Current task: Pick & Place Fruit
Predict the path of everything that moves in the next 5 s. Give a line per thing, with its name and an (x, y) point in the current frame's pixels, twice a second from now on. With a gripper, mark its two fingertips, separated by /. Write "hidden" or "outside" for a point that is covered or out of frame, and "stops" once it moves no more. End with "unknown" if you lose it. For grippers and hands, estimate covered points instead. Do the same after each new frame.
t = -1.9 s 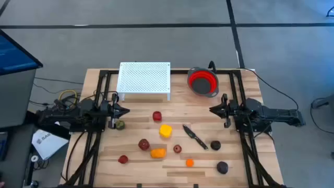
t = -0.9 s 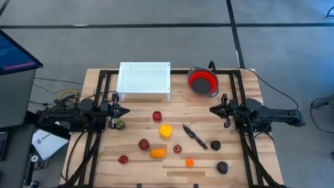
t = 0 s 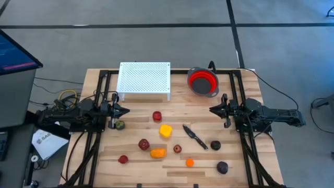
red and gray colander: (203, 82) (203, 82) (203, 82) (203, 82) (203, 82) (200, 83) (194, 77) (174, 70) (156, 71) (153, 74) (152, 73)
robot's right gripper: (210, 110)/(209, 109) (210, 109)/(210, 107) (206, 87)/(207, 86) (202, 74)/(207, 71) (207, 77)/(213, 74) (208, 77)/(209, 76) (205, 69)/(205, 69) (181, 63)/(181, 63) (163, 66)/(163, 66) (164, 65)/(165, 65) (162, 64)/(165, 62)

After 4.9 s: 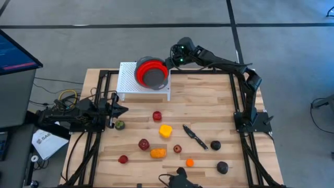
red and gray colander: (152, 73) (152, 73) (153, 73) (153, 73) (153, 73) (151, 76) (145, 75) (131, 71) stops
robot's left gripper: (129, 109)/(128, 110) (124, 106)/(124, 106) (137, 87)/(137, 88) (134, 65)/(141, 71) (132, 69)/(138, 73) (137, 71)/(139, 72) (130, 66)/(131, 67) (116, 63)/(117, 63) (116, 62)/(118, 63) (116, 66)/(119, 67) (114, 63)/(119, 65)
robot's right gripper: (162, 64)/(165, 63) (166, 57)/(171, 52) (178, 93)/(183, 85) (176, 115)/(180, 106) (173, 116)/(177, 107) stops

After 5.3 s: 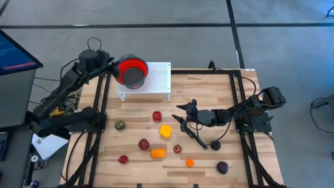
red and gray colander: (131, 72) (131, 71) (128, 71) (125, 72) (125, 72) (125, 70) (125, 68) (122, 69) stops
robot's left gripper: (116, 59)/(121, 62) (139, 73)/(144, 80) (143, 73)/(147, 78) (141, 72)/(144, 77) (138, 71)/(144, 81) (138, 72)/(142, 79) (142, 78)/(142, 79) (137, 76)/(137, 77) (132, 78)/(133, 79) (127, 75)/(133, 81) (128, 76)/(135, 82)

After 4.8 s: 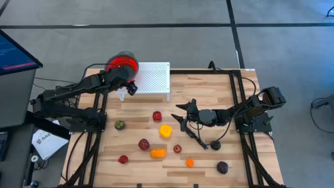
robot's left gripper: (127, 75)/(134, 81) (129, 77)/(136, 82) (132, 78)/(136, 81) (134, 77)/(135, 78) (135, 79)/(137, 81) (134, 78)/(138, 84) (134, 119)/(132, 127) (122, 119)/(126, 126) (114, 114)/(123, 119) (115, 120)/(124, 125) (117, 125)/(123, 129)

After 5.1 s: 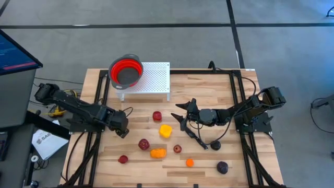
dark mangosteen with green top: (121, 129) (141, 117) (138, 75) (134, 75) (133, 73) (127, 77) stops
dark red pomegranate: (144, 144) (144, 144) (144, 144) (144, 144) (144, 144) (144, 144) (144, 144) (144, 144) (144, 144) (144, 144) (141, 135)
robot's left gripper: (118, 128)/(123, 132) (142, 112)/(142, 118) (134, 69)/(139, 77) (128, 65)/(134, 71) (126, 62)/(133, 68) (125, 59)/(133, 67) (132, 95)/(133, 107) (138, 131)/(136, 142) (145, 138)/(141, 150) (147, 139)/(142, 150) (147, 137)/(143, 148)

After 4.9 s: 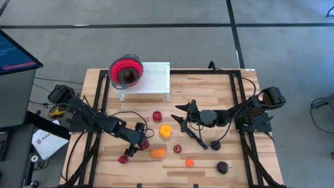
dark red pomegranate: (144, 144) (135, 110) (126, 76) (125, 73) (126, 71) stops
robot's left gripper: (146, 139)/(143, 149) (139, 103)/(139, 115) (119, 62)/(127, 69) (117, 61)/(126, 67) (119, 61)/(129, 67) (121, 61)/(129, 68) (142, 108)/(141, 120) (151, 110)/(154, 120) (157, 109)/(160, 119) (157, 110)/(159, 120) (158, 112)/(159, 120)

